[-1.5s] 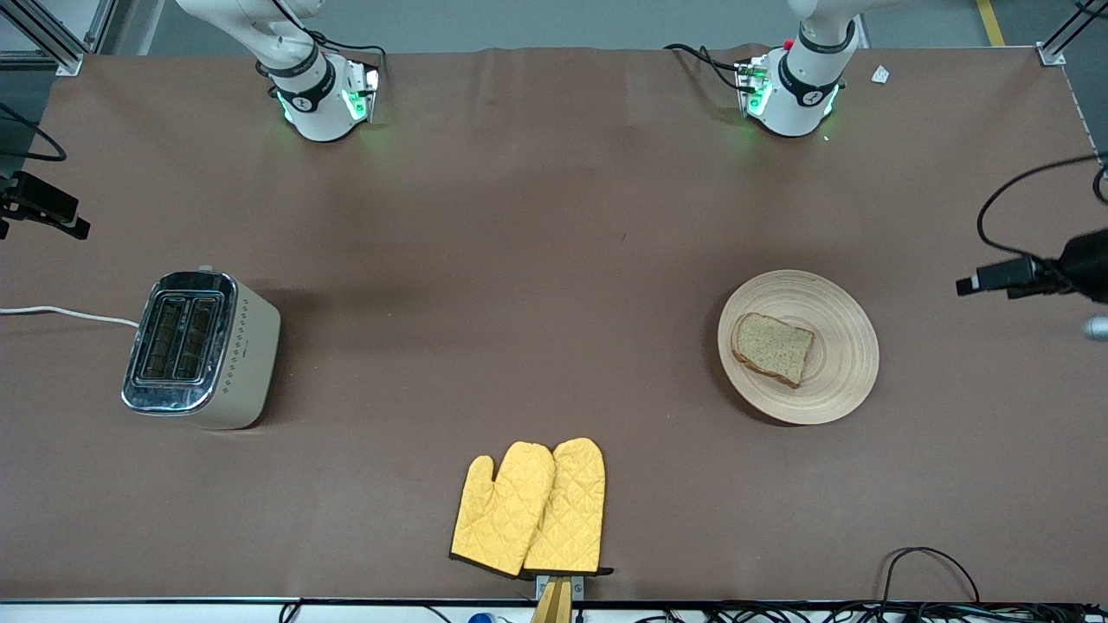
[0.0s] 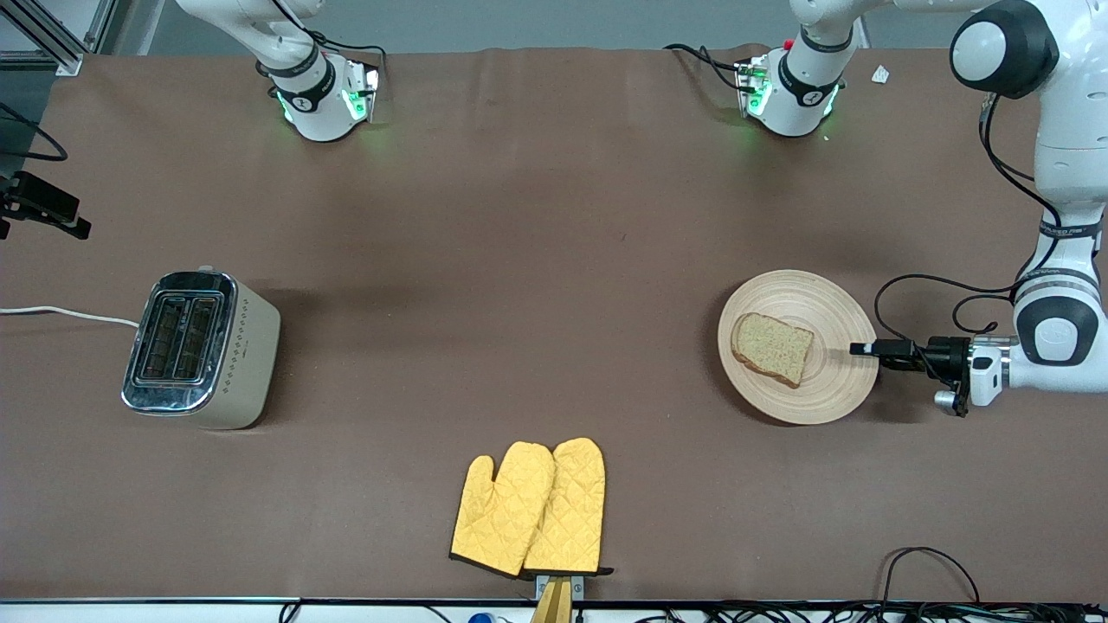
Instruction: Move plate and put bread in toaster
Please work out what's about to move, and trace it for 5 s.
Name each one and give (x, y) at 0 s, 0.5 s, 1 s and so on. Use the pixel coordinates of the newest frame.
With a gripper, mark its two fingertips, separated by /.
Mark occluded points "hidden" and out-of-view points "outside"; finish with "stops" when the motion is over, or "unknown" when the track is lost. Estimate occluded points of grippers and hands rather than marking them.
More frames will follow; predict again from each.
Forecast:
round wooden plate: (798, 346) (795, 346) (732, 345) (567, 340) (450, 335) (431, 329) stops
slice of bread: (772, 348) (767, 348) (706, 345) (544, 343) (429, 340) (411, 334) stops
robot's left gripper: (852, 349)/(862, 358) (851, 353)/(853, 355) (808, 359)/(808, 360) (622, 364)/(624, 365) (491, 332)/(494, 333) (485, 331)/(490, 333) (513, 362)/(536, 369) (674, 384)/(702, 398) (798, 372)/(846, 398) (879, 299)/(952, 316) (939, 259)/(1022, 270)
robot's right gripper: (10, 233)/(86, 233) (10, 233)/(86, 233) (11, 232)/(86, 232) (12, 230)/(87, 230) (43, 249)/(112, 249) (155, 310)/(212, 316) (282, 323)/(331, 339) (327, 325)/(370, 340) (358, 308)/(400, 320) (365, 310)/(397, 319) (365, 313)/(396, 322)

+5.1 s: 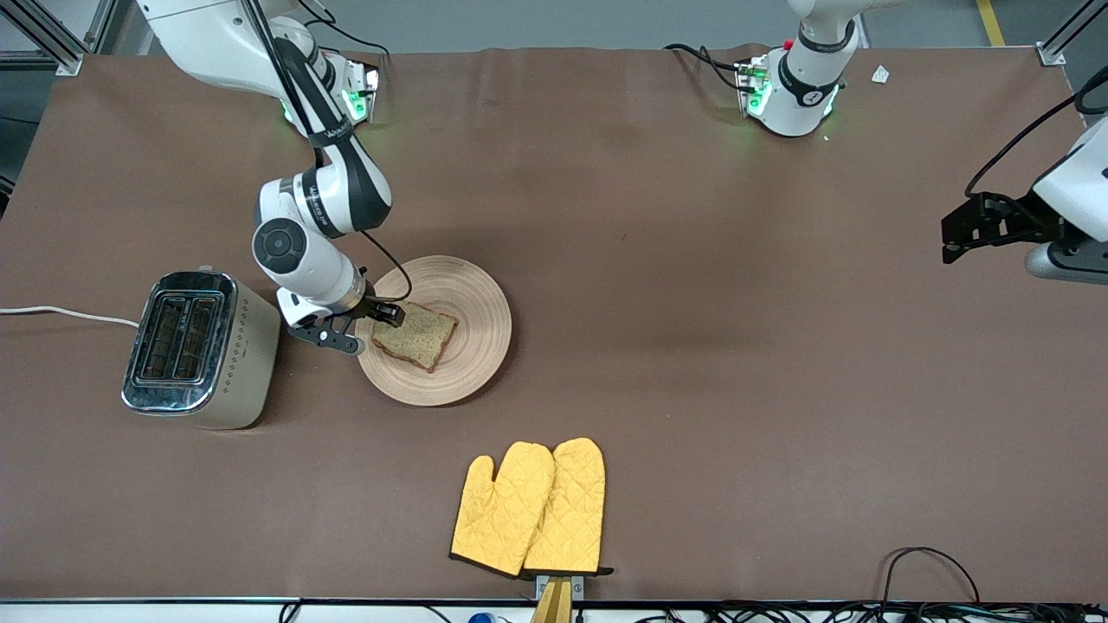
slice of bread: (414, 334) (414, 334) (414, 334) (415, 335) (419, 336) (389, 335) (320, 325) (230, 306) (178, 305) (159, 320) (162, 331)
robot's right gripper: (364, 314)/(395, 323) (365, 315)/(394, 324) (371, 318)/(396, 325) (380, 319)/(392, 322) (386, 321)/(387, 321) (368, 314)/(370, 315) (278, 306)/(280, 307) (191, 286)/(193, 286) (150, 296)/(153, 296) (118, 322)/(120, 322) (145, 342)/(147, 342)

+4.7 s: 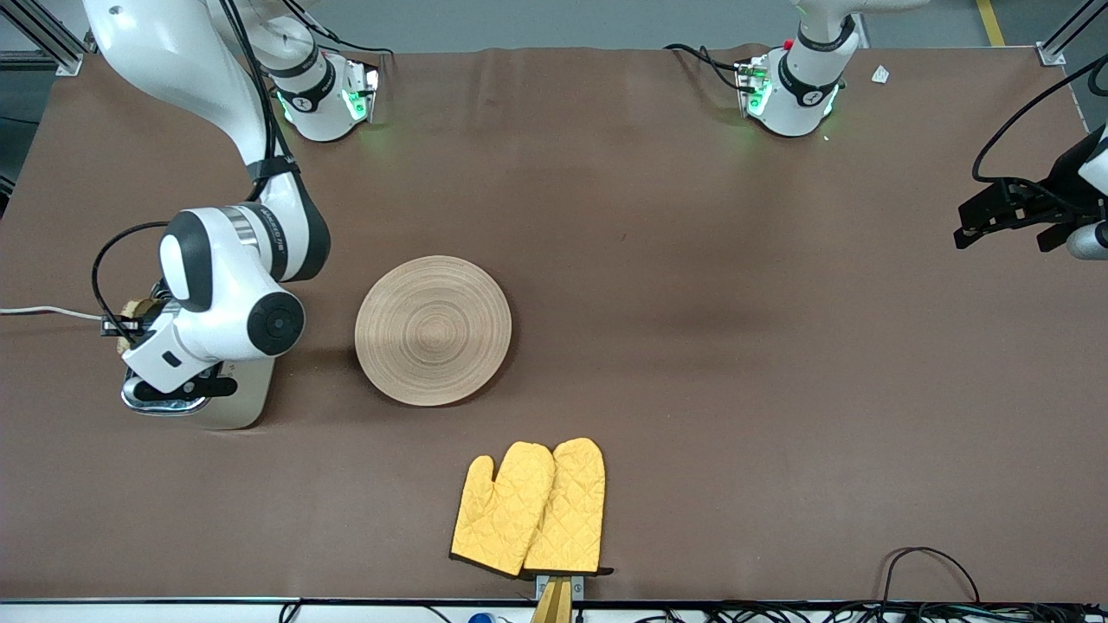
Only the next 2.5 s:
slice of bread: (151, 327) (170, 336) (188, 343) stops
robot's right gripper: (126, 328)/(128, 328) (148, 348)/(166, 349) (149, 334)/(221, 344) (72, 279)/(145, 297) (6, 248)/(83, 255) (7, 253)/(85, 254)

